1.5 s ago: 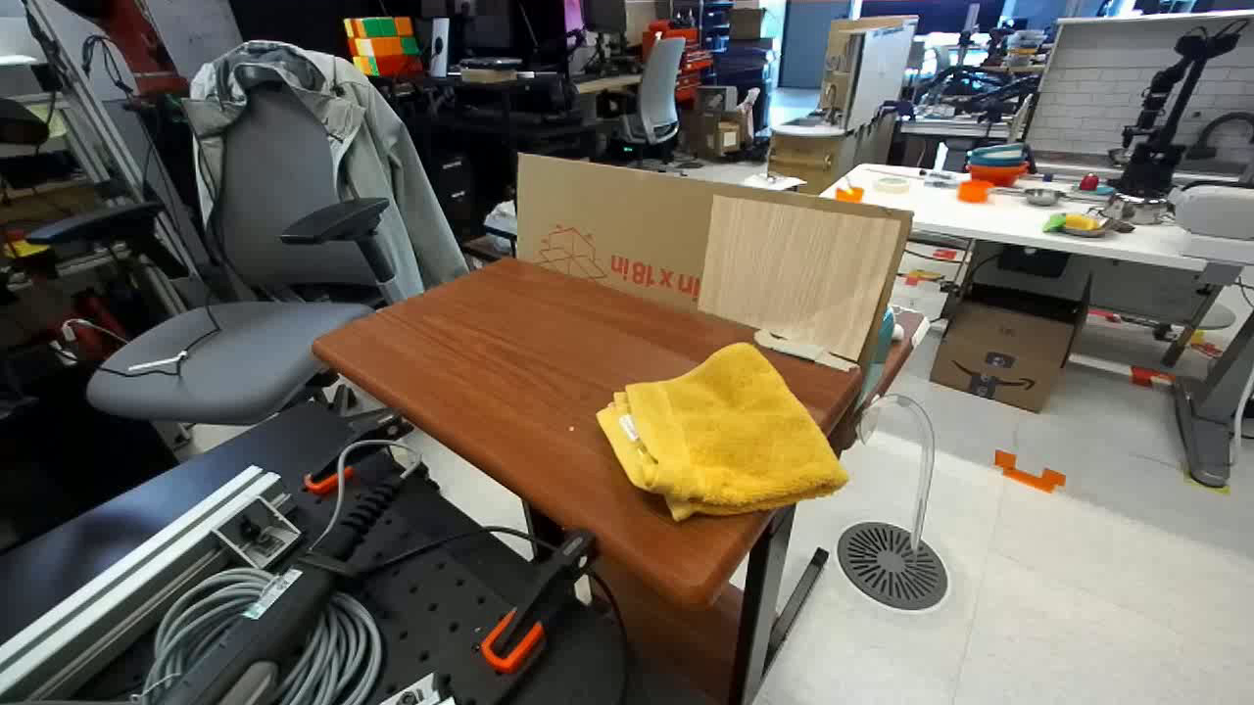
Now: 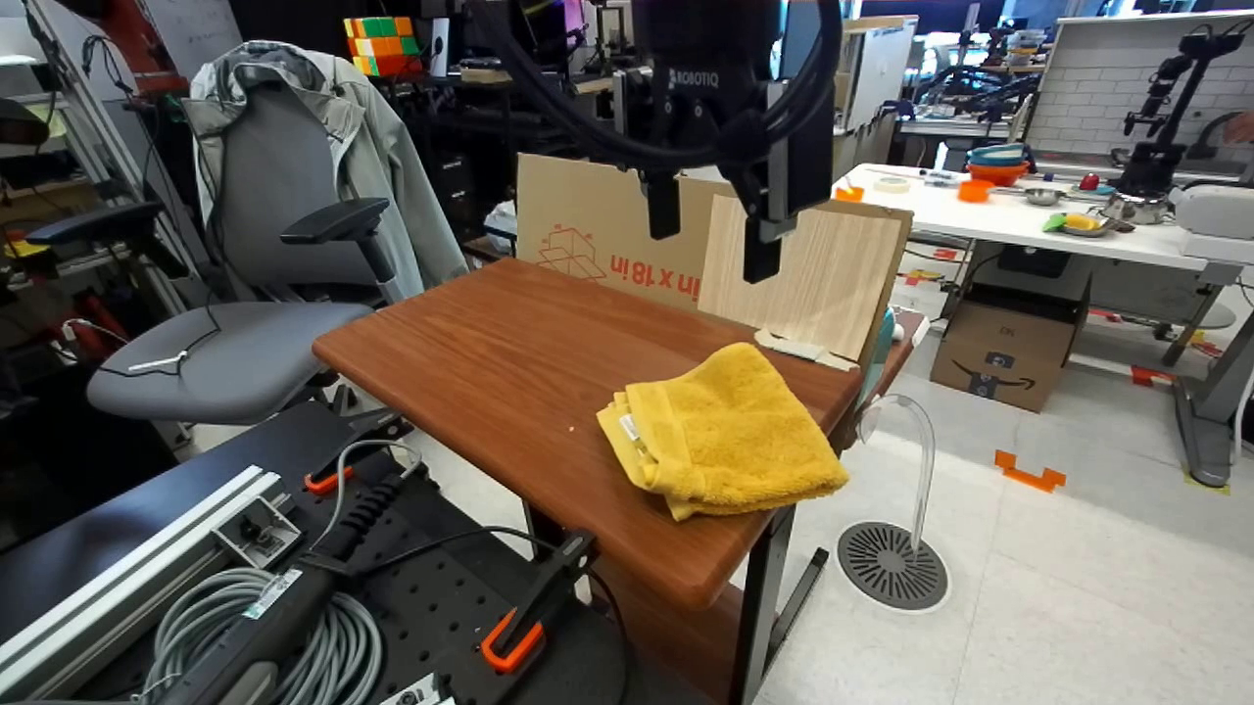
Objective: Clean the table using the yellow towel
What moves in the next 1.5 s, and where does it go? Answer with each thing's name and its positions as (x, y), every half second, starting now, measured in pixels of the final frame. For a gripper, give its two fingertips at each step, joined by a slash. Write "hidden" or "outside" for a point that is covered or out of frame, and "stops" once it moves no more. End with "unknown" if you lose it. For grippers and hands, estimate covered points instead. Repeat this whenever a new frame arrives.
gripper: (760, 278)/(671, 240) (729, 387)/(669, 332) (718, 494)/(682, 425) (725, 498)/(689, 430)

